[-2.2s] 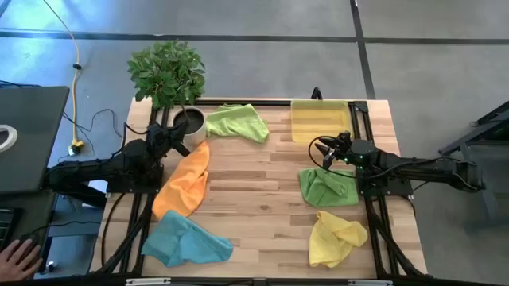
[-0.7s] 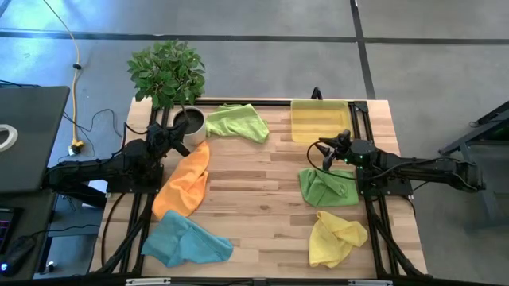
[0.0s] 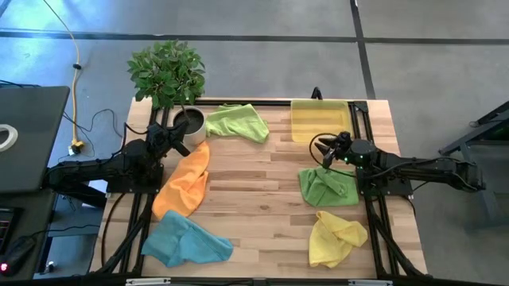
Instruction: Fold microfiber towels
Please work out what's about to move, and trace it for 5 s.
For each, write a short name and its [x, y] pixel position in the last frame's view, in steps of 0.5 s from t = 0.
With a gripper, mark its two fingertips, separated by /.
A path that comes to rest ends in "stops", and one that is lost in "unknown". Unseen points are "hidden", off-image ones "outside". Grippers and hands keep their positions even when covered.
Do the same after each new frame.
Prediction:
green microfiber towel: [328, 187] [328, 187] [328, 187] [328, 187] [328, 187] [328, 187] [326, 185] [306, 169] [274, 153] [261, 155] [259, 163]
robot's left gripper: [188, 122]/[188, 122] [187, 122]/[187, 122] [187, 122]/[187, 122] [187, 122]/[187, 122] [187, 122]/[187, 122] [189, 123]/[189, 123] [189, 124]/[189, 124] [192, 126]/[192, 127] [193, 128]/[193, 128] [195, 139]/[195, 141] [195, 139]/[196, 148]
robot's right gripper: [315, 143]/[318, 140] [315, 138]/[318, 135] [315, 129]/[319, 125] [318, 151]/[323, 149] [320, 176]/[326, 173] [316, 178]/[321, 175] [312, 174]/[312, 174] [288, 146]/[288, 146] [273, 130]/[273, 130] [261, 144]/[261, 144] [245, 153]/[245, 153]

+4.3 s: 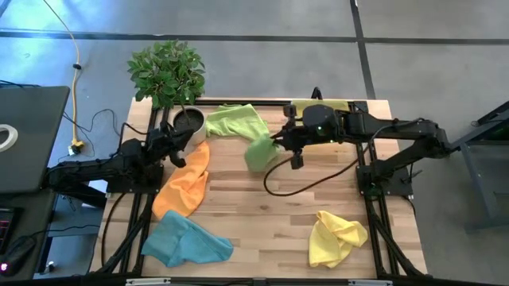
green microfiber towel: [262, 153] [260, 160] [258, 167] [259, 168] [259, 171] [256, 174] [257, 174] [258, 174] [252, 176] [246, 177] [246, 179]
robot's left gripper: [194, 132]/[194, 132] [195, 140]/[196, 148] [195, 133]/[197, 142] [224, 142]/[224, 152] [246, 156]/[244, 166] [246, 169]/[243, 178] [245, 168]/[243, 177] [243, 173]/[243, 173] [229, 179]/[229, 179] [221, 189]/[221, 189] [216, 194]/[216, 194]
robot's right gripper: [266, 140]/[266, 140] [251, 149]/[251, 149] [243, 152]/[243, 152] [243, 156]/[243, 156] [244, 165]/[244, 165] [246, 160]/[246, 160] [248, 154]/[248, 154] [248, 155]/[248, 155] [259, 168]/[259, 160] [255, 163]/[256, 156] [242, 162]/[242, 155]

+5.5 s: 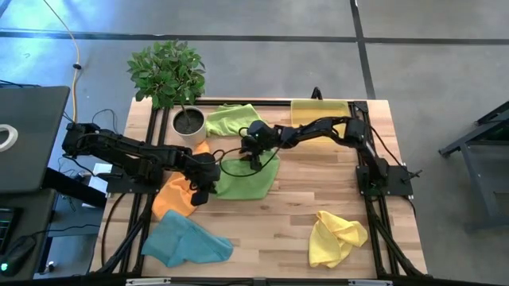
green microfiber towel: [246, 177] [246, 177] [246, 177] [247, 176] [253, 168] [258, 152] [251, 133] [251, 119] [250, 105] [250, 101] [253, 134]
robot's left gripper: [216, 193]/[216, 193] [216, 192]/[216, 192] [216, 192]/[216, 192] [217, 187]/[217, 187] [219, 171]/[219, 171] [222, 127]/[222, 127] [227, 124]/[227, 124] [208, 94]/[208, 94] [216, 85]/[216, 85] [209, 66]/[209, 66] [226, 150]/[226, 150]
robot's right gripper: [240, 162]/[240, 156] [240, 163]/[240, 157] [243, 166]/[242, 160] [244, 162]/[244, 160] [262, 148]/[262, 148] [279, 123]/[279, 123] [282, 123]/[282, 123] [291, 97]/[291, 97] [294, 85]/[294, 85] [297, 67]/[297, 67] [287, 143]/[287, 143]

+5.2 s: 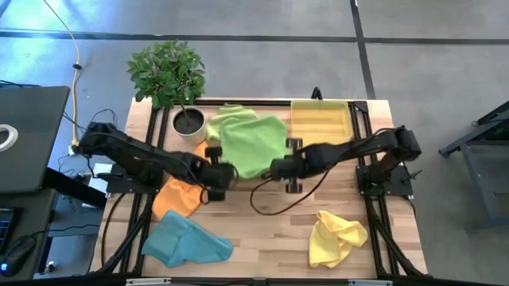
green microfiber towel: [254, 148] [256, 175] [259, 160] [258, 141] [256, 155] [254, 172] [252, 188] [251, 194] [254, 185] [259, 170] [260, 161]
light lime-green towel: [238, 124] [239, 139] [240, 139] [240, 140] [240, 140] [240, 140] [240, 140] [240, 140] [239, 136] [238, 128] [239, 126]
robot's left gripper: [227, 176]/[227, 176] [225, 208]/[225, 208] [228, 148]/[228, 148] [226, 110]/[226, 110] [228, 136]/[228, 136] [233, 170]/[233, 170] [230, 163]/[230, 163] [237, 162]/[237, 162] [240, 155]/[240, 155] [238, 137]/[238, 137] [236, 133]/[236, 133]
robot's right gripper: [285, 169]/[285, 169] [288, 197]/[288, 197] [291, 142]/[291, 142] [291, 112]/[291, 112] [283, 141]/[283, 141] [283, 161]/[283, 161] [263, 164]/[263, 164] [265, 166]/[265, 166] [262, 155]/[262, 155] [268, 134]/[268, 134] [280, 132]/[280, 132]

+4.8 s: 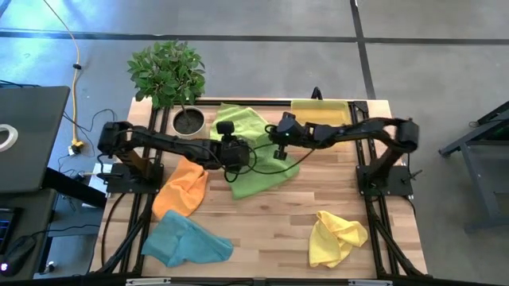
green microfiber towel: [262, 167] [258, 152] [257, 151] [256, 152] [255, 154] [257, 157] [255, 139] [253, 134] [256, 158] [262, 198] [267, 232]
robot's left gripper: [238, 137]/[238, 137] [231, 122]/[231, 122] [221, 78]/[221, 78] [225, 132]/[225, 132] [234, 182]/[234, 182] [233, 188]/[233, 188] [227, 135]/[227, 135] [223, 105]/[223, 105] [230, 147]/[230, 147] [235, 200]/[235, 200] [233, 234]/[233, 234]
robot's right gripper: [272, 135]/[272, 135] [288, 123]/[288, 123] [298, 75]/[298, 75] [296, 125]/[296, 125] [292, 172]/[292, 172] [291, 179]/[291, 179] [287, 130]/[287, 130] [293, 97]/[293, 97] [296, 135]/[296, 135] [303, 187]/[303, 187] [320, 222]/[320, 222]

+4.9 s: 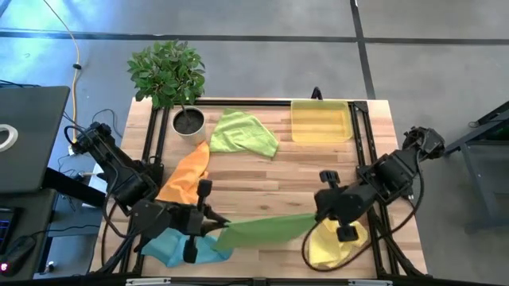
green microfiber towel: [266, 230] [272, 238] [278, 242] [281, 255] [272, 234] [267, 202] [268, 190] [269, 193] stops
robot's left gripper: [233, 227]/[233, 227] [234, 237]/[234, 237] [238, 250]/[238, 250] [239, 266]/[239, 266] [234, 209]/[234, 209] [227, 172]/[227, 172] [227, 164]/[227, 164] [237, 189]/[237, 189] [241, 202]/[241, 202] [242, 212]/[242, 212] [241, 219]/[241, 219]
robot's right gripper: [318, 217]/[318, 217] [325, 227]/[325, 227] [329, 232]/[329, 232] [335, 247]/[335, 247] [318, 201]/[318, 201] [295, 161]/[295, 161] [299, 150]/[299, 150] [304, 180]/[304, 180] [303, 196]/[303, 196] [304, 203]/[304, 203] [305, 214]/[306, 207]

